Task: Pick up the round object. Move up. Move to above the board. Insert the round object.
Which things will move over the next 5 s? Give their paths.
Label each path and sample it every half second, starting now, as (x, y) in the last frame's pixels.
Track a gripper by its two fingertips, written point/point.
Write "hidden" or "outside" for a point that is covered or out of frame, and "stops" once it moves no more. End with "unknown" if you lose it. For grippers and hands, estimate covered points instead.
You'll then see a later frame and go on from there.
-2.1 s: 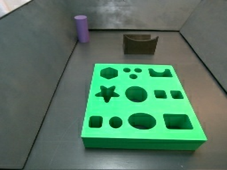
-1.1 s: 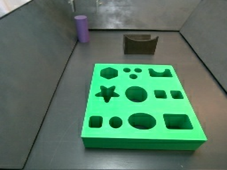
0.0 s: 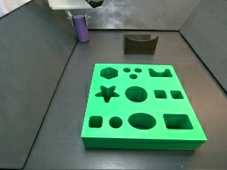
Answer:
purple cylinder: (81, 28) (82, 28) (82, 26) (80, 16) (75, 8) (72, 0) hidden hidden hidden hidden hidden
gripper: (85, 25)/(77, 26) (86, 25)/(78, 25) (86, 23)/(78, 23) (85, 12)/(76, 13) (79, 2)/(70, 3) outside outside stops

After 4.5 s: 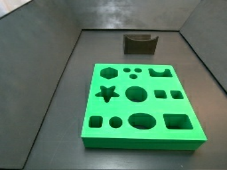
purple cylinder: hidden hidden hidden hidden hidden hidden hidden hidden hidden (113, 0) (122, 7)

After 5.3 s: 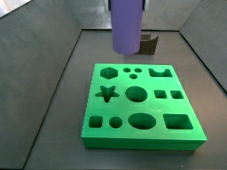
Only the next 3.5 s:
purple cylinder: (127, 18) (132, 41) (139, 59) (142, 70) (140, 76) (139, 80) (138, 87) (139, 93)
gripper: (139, 13)/(116, 14) (143, 40)/(121, 40) (150, 58)/(131, 58) (151, 67)/(133, 67) (150, 74)/(132, 73) (149, 76)/(131, 76) (147, 87)/(130, 86) (147, 93)/(131, 91)

